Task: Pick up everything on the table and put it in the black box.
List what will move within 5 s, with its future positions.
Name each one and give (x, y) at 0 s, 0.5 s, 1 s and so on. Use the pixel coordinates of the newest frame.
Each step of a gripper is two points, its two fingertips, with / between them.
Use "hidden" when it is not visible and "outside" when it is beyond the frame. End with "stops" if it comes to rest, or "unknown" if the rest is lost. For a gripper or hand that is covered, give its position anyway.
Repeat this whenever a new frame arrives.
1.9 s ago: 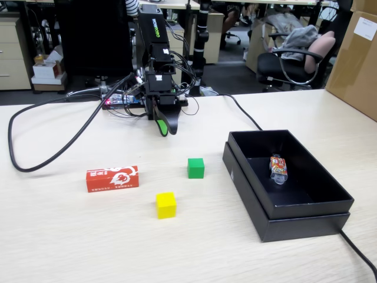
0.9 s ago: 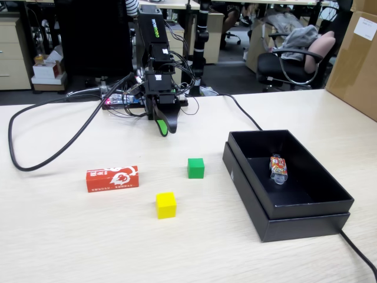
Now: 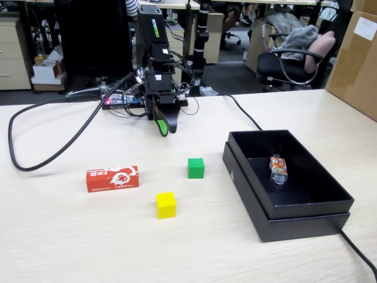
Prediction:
black robot gripper: (164, 135)/(173, 132) (164, 135)/(173, 132) (164, 135)/(173, 132) (164, 135)/(173, 132) (164, 135)/(173, 132) (164, 135)/(173, 132) (164, 135)/(173, 132) (166, 135)/(177, 132) (159, 137)/(185, 131) (161, 137)/(180, 131) (166, 131)/(182, 122)

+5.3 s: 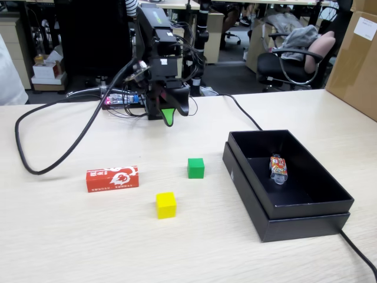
green cube: (196, 168) (196, 168) (196, 168) (196, 168) (196, 168) (196, 168) (197, 161) (202, 140) (241, 116) (249, 138) (257, 161)
black robot gripper: (170, 125)/(185, 115) (176, 132)/(185, 130) (187, 148)/(199, 153) (193, 157)/(205, 164) (194, 162)/(204, 171) (195, 166)/(201, 174) (195, 161)/(199, 169) (199, 142)/(203, 150) (236, 121)/(246, 123) (242, 133)/(256, 137) (237, 137)/(255, 136)

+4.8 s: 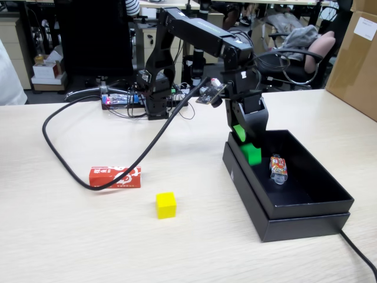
green cube: (250, 153) (264, 170) stops
red and white carton: (115, 177) (115, 177) (115, 177) (115, 177) (115, 177) (115, 177) (115, 176) (119, 157) (180, 121) (232, 101) (256, 113)
black robot gripper: (243, 141)/(259, 146) (231, 131)/(252, 124) (167, 130)/(167, 132) (136, 145)/(128, 151) (119, 160)/(106, 171) (117, 171)/(106, 184) (115, 175)/(110, 186) (118, 157)/(114, 167) (177, 121)/(181, 128) (223, 103)/(235, 107) (248, 115)/(262, 119)

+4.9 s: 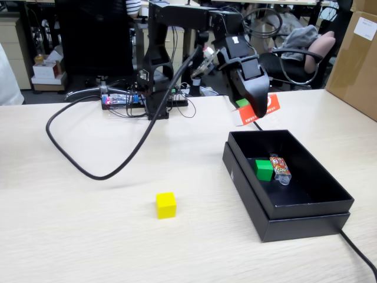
red and white carton: (256, 110) (259, 125) (260, 134) (275, 154) (288, 175) (289, 180) stops
black robot gripper: (247, 113)/(261, 116) (252, 126)/(264, 131) (251, 131)/(265, 135) (256, 128)/(275, 127) (257, 125)/(280, 117) (196, 139)/(204, 136) (163, 160)/(164, 165) (164, 176)/(165, 186) (165, 189)/(165, 202) (164, 195)/(163, 210) (163, 199)/(161, 213)

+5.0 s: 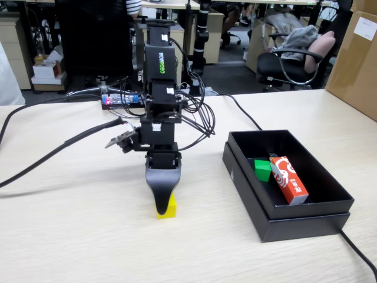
yellow cube: (166, 205) (166, 205) (166, 205) (166, 205) (167, 203) (167, 198) (171, 176) (205, 129) (247, 103) (251, 132) (249, 152)
black robot gripper: (163, 199)/(161, 213) (163, 199)/(161, 214) (163, 199)/(162, 214) (163, 199)/(162, 214) (163, 199)/(162, 212) (163, 198)/(162, 209) (166, 176)/(166, 185) (197, 133)/(204, 136) (237, 111)/(252, 107) (243, 135)/(256, 139) (243, 142)/(258, 148)

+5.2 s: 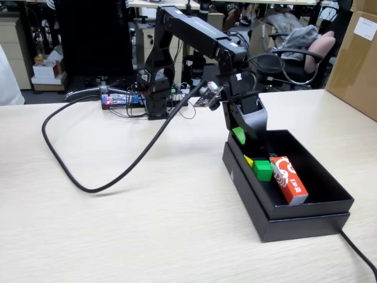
black robot gripper: (243, 143)/(259, 149) (218, 142)/(229, 143) (194, 140)/(199, 137) (174, 138)/(176, 131) (174, 137)/(181, 128) (174, 135)/(182, 127) (172, 131)/(181, 126) (167, 126)/(175, 124) (164, 126)/(173, 126) (162, 130)/(172, 131) (163, 134)/(172, 133)

